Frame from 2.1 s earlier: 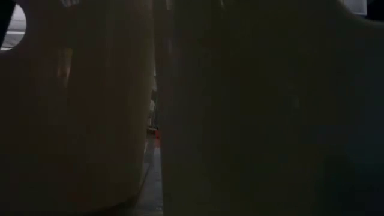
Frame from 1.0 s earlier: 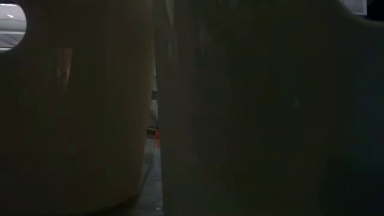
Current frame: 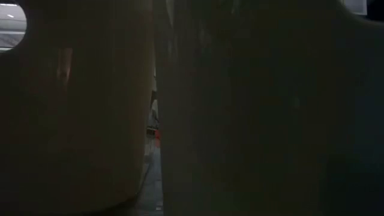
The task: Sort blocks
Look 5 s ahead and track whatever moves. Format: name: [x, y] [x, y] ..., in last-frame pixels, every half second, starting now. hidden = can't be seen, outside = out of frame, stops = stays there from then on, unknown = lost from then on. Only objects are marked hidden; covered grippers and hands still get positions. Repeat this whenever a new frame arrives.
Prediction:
red block: [158, 134] [158, 134] [158, 134] [158, 134] [158, 134] [158, 134] [158, 134] [154, 115] hidden hidden hidden

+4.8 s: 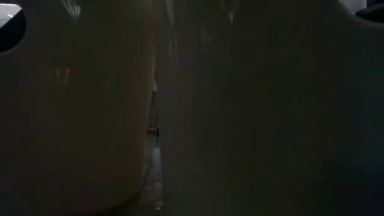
beige plastic bin: [74, 106] [74, 106] [74, 106] [74, 106] [74, 106] [74, 106] [78, 107] [83, 108] stops

